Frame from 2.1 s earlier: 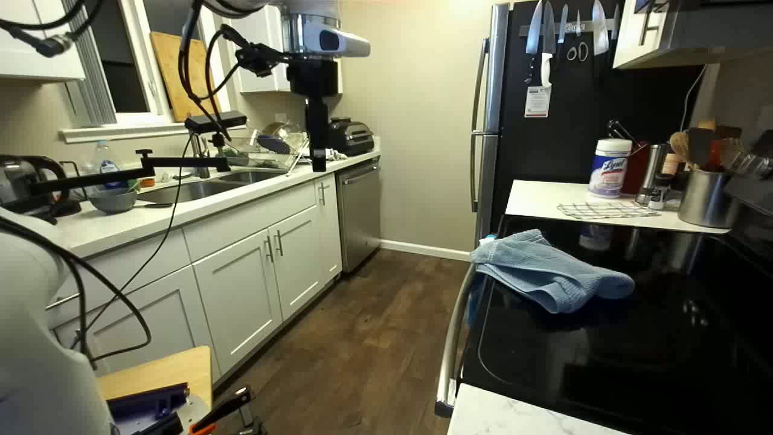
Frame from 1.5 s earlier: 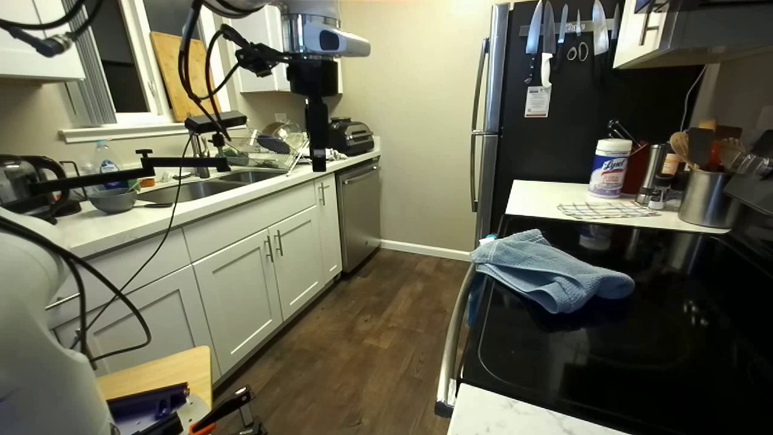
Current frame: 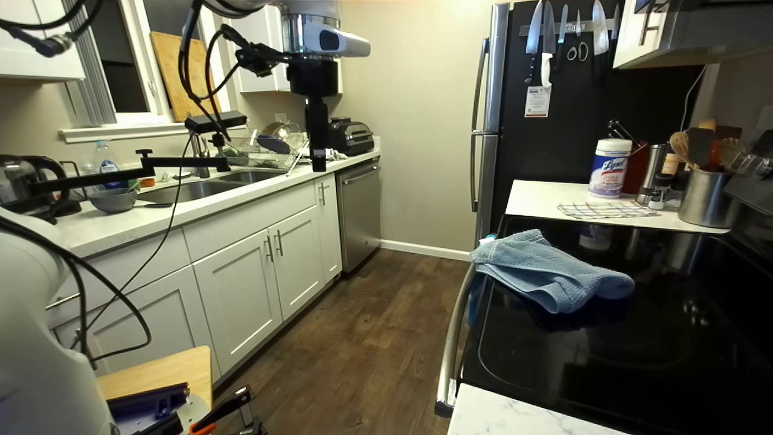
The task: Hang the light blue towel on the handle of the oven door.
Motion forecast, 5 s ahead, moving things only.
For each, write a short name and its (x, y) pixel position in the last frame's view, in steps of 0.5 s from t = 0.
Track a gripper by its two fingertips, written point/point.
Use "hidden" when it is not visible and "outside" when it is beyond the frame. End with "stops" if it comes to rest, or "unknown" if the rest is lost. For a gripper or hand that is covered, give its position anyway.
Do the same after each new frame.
gripper: (319, 172)/(317, 161) (319, 172)/(317, 161) (320, 172)/(318, 162) (336, 182)/(333, 170) (373, 185)/(365, 174) (408, 201)/(396, 191) (432, 222)/(419, 212) (451, 237)/(437, 229) (453, 239)/(439, 231) (456, 242)/(442, 232) (486, 251)/(470, 239)

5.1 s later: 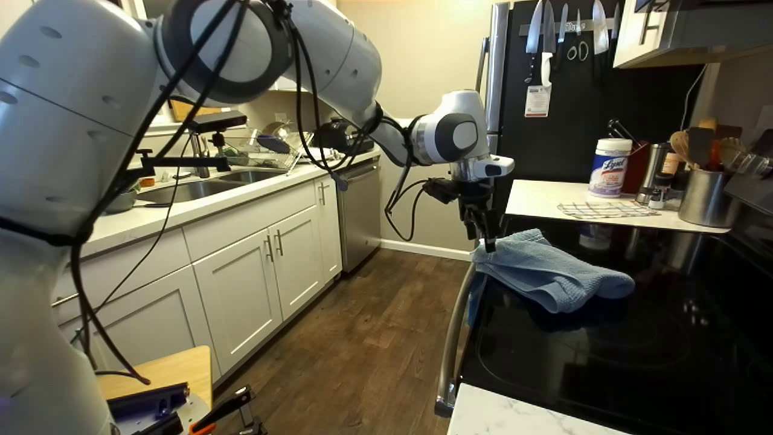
light blue towel: (548, 272) (548, 271) (547, 270) (547, 269) (545, 267) (549, 256) (555, 241) (551, 221) (539, 209) (524, 206) (509, 202)
gripper: (491, 252)/(474, 240) (498, 244)/(481, 233) (503, 252)/(486, 241) (504, 251)/(494, 244) (503, 246)/(502, 245) (525, 212)/(524, 211) (547, 180)/(546, 179) (535, 151)/(534, 150) (517, 123)/(516, 122) (488, 132)/(486, 132) (464, 120)/(463, 120)

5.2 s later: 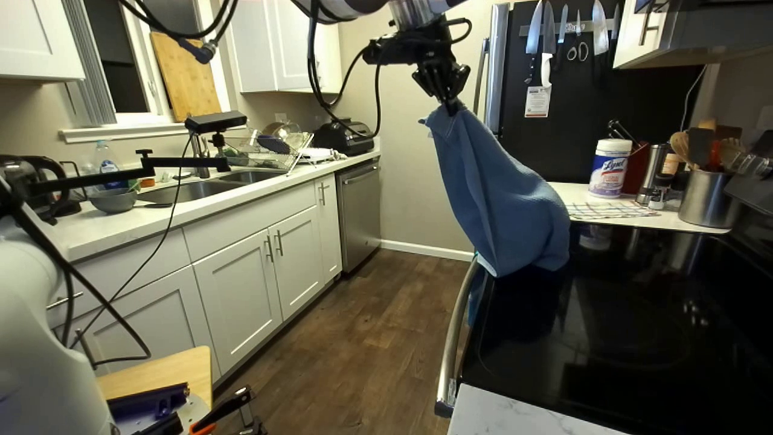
light blue towel: (502, 201) (476, 196) (469, 176) (460, 144) (441, 132) (416, 146) (440, 140) (483, 133) (489, 125) stops
gripper: (453, 114)/(451, 114) (440, 101)/(438, 101) (442, 77)/(440, 77) (439, 36)/(438, 36) (430, 1)/(429, 0) outside outside outside outside outside outside

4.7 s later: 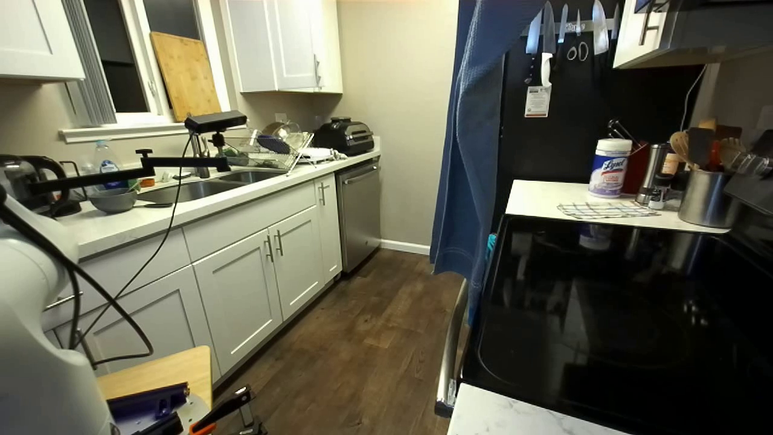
light blue towel: (476, 126) (489, 127) (502, 129) (516, 131) (536, 139) (531, 170) (511, 199) (501, 188) (492, 177) (483, 165) (475, 147)
gripper: outside outside outside outside outside (547, 64)/(548, 61) (527, 120)/(528, 118) (526, 103)/(527, 101) (494, 81)/(495, 79) (478, 39)/(478, 37) (482, 11)/(482, 9)

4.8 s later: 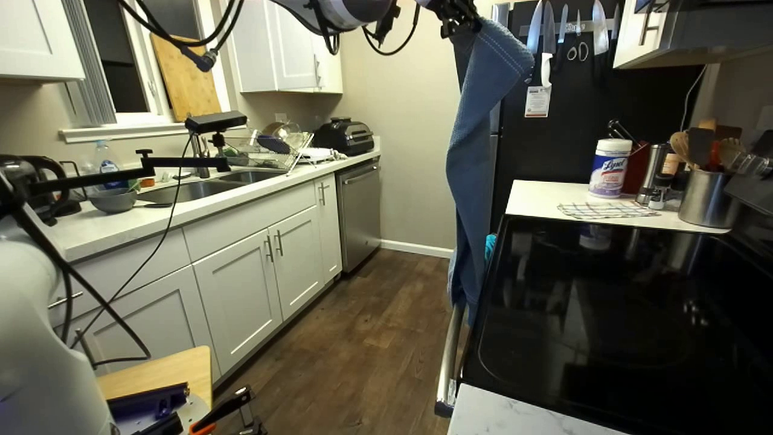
light blue towel: (477, 157) (471, 132) (477, 132) (483, 133) (489, 132) (491, 133) (486, 135) (487, 128) (489, 143) (490, 174) (473, 248)
gripper: (480, 29)/(480, 27) outside outside outside outside outside outside outside outside (510, 49)/(512, 47) (471, 144)/(473, 143)

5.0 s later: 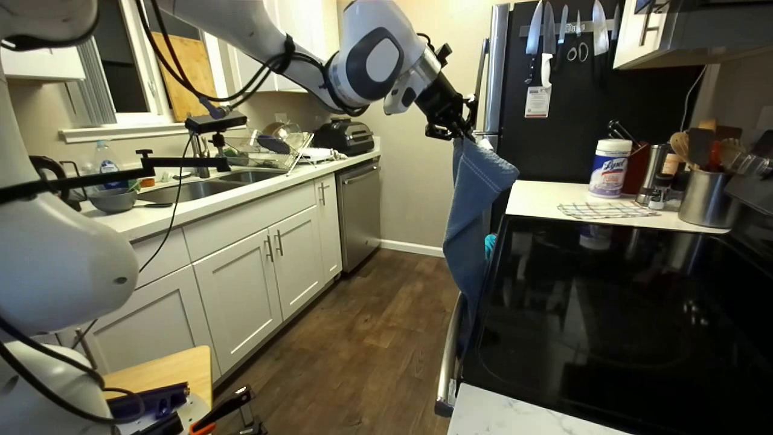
light blue towel: (473, 248) (478, 267) (474, 273) (468, 275) (452, 272) (443, 278) (449, 294) (461, 318) stops
gripper: (471, 144)/(473, 143) (477, 166)/(479, 165) (463, 178)/(465, 177) (448, 180)/(449, 179) (398, 194)/(399, 193) (374, 214)/(375, 213) (374, 224)/(375, 222) (382, 226)/(388, 216) (397, 223)/(399, 205) (405, 218)/(401, 199) (420, 203)/(414, 184)

